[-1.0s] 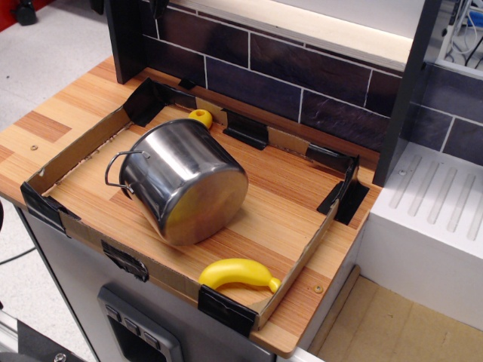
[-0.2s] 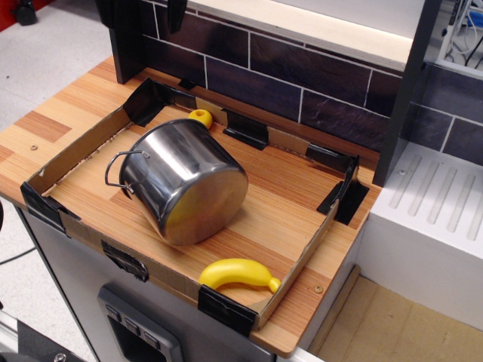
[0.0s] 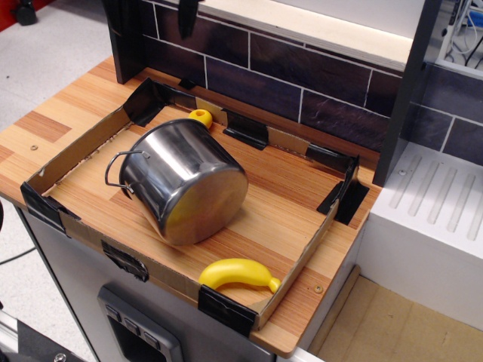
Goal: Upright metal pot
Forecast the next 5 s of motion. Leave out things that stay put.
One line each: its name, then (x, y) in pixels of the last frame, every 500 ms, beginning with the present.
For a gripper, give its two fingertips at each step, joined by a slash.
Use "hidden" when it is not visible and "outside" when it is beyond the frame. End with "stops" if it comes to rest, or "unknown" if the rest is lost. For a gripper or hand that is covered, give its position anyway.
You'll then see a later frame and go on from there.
stainless steel pot: (183, 181) (183, 181) (183, 181) (184, 181) (185, 182) (185, 186) (178, 188) (165, 180) (157, 145) (131, 138) (99, 146)
black robot gripper: (119, 35)/(186, 38) (171, 78)/(238, 75) (176, 119)/(241, 115) (185, 138)/(250, 134) (189, 156)/(252, 151) (201, 163)/(242, 160) (209, 160)/(225, 159) (203, 149)/(213, 149) (198, 112)/(209, 110) (171, 109)/(183, 104) (138, 120)/(149, 115)

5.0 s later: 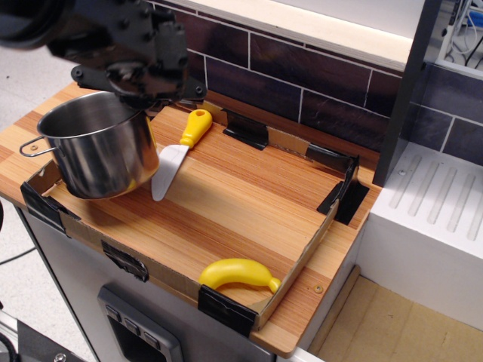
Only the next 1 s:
stainless steel pot: (99, 146) (95, 155) (91, 165)
black robot gripper: (138, 120)/(149, 115) (134, 131)/(151, 126) (129, 143)/(152, 137)

